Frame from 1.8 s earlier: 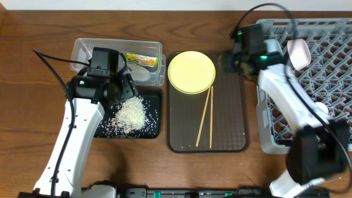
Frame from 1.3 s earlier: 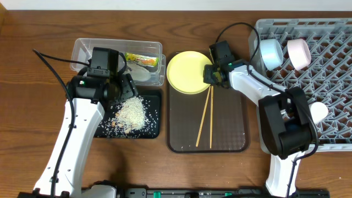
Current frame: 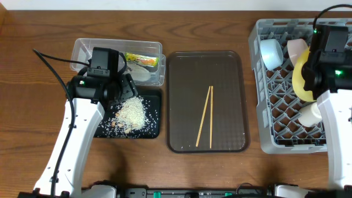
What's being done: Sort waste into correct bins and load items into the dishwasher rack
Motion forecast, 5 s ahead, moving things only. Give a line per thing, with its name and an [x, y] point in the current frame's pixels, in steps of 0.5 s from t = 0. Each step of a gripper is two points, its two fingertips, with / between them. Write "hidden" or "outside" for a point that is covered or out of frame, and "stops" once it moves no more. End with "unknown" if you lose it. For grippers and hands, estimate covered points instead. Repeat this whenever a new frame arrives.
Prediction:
yellow plate: [306, 75] [295, 85] [295, 81] stops
wooden chopstick: [211, 117] [211, 117] [211, 117] [211, 117] [226, 109] [251, 95] [267, 92] [269, 103] hidden hidden hidden
robot's right gripper: [346, 64]/[346, 64] [320, 69]/[338, 68] [255, 56]/[278, 53] [213, 106]/[228, 104] [214, 116]/[221, 116] [232, 101]/[232, 101] [278, 87]/[278, 87] [273, 91]/[282, 92] [235, 77]/[245, 76] [198, 110]/[208, 108] [204, 114]/[204, 114]

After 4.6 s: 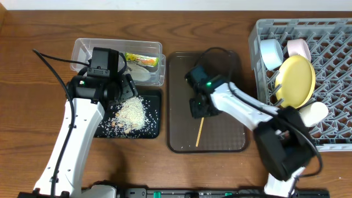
wooden chopstick: [203, 116] [207, 117] [262, 84] hidden hidden hidden hidden hidden hidden hidden hidden
robot's left gripper: [109, 97]/[130, 88] [109, 97]/[130, 88] [109, 97]/[130, 88] [108, 98]/[131, 88] [106, 99]/[133, 91] [99, 114]/[128, 109] [91, 124]/[121, 118] stops
robot's right gripper: [198, 114]/[207, 113] [208, 114]/[208, 114] [264, 79]/[264, 79] [271, 89]/[276, 90] [265, 76]/[281, 77] [263, 94]/[293, 96] [266, 113]/[299, 115] [266, 116]/[298, 118] [260, 110]/[292, 108] [254, 113]/[284, 111] [254, 113]/[284, 111]

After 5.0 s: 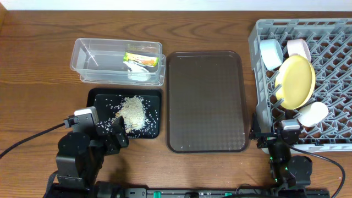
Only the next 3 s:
robot's left gripper: [91, 124]/[121, 119] [91, 125]/[121, 119] [92, 124]/[119, 117] [94, 115]/[122, 111] stops

